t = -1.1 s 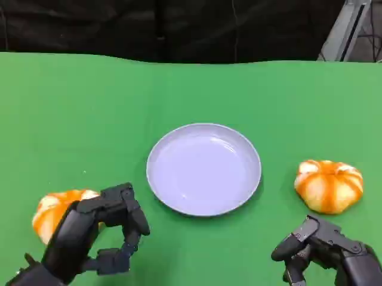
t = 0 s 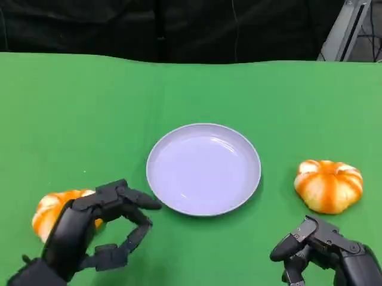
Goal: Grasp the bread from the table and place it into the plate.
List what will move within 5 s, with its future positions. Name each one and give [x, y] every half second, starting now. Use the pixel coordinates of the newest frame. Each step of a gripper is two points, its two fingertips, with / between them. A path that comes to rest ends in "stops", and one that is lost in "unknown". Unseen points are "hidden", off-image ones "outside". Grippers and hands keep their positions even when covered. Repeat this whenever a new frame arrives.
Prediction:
orange striped bread roll: [68, 217] [68, 217] [68, 217] [68, 216] [71, 213] [92, 198] [128, 167] [175, 159] [209, 160] [209, 169] [199, 164]
left gripper: [149, 223]/[161, 206] [136, 238]/[137, 169] [107, 228]/[114, 169] [91, 229]/[101, 195] [99, 220]/[105, 193] [130, 191]/[127, 184] [156, 171]/[158, 164] [200, 163]/[204, 158] [238, 165]/[241, 156] [227, 191]/[260, 139] [215, 192]/[244, 127]
right gripper: [289, 263]/[270, 257] [283, 266]/[264, 260] [281, 266]/[261, 260] [281, 266]/[261, 260] [280, 264]/[261, 258] [279, 263]/[260, 258] [279, 262]/[260, 257] [278, 263]/[259, 257] [277, 265]/[258, 259] stops

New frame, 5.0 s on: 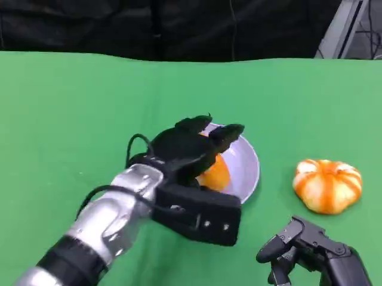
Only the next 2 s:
orange striped bread roll: [199, 164] [183, 168] [182, 169] stops
left gripper: [215, 192]/[244, 127] [188, 193]/[196, 127] [167, 204]/[181, 163] [147, 215]/[165, 199] [134, 222]/[155, 221]
right gripper: [276, 265]/[257, 259] [275, 265]/[256, 259] [280, 266]/[260, 260] [284, 267]/[264, 261] [286, 268]/[267, 262]

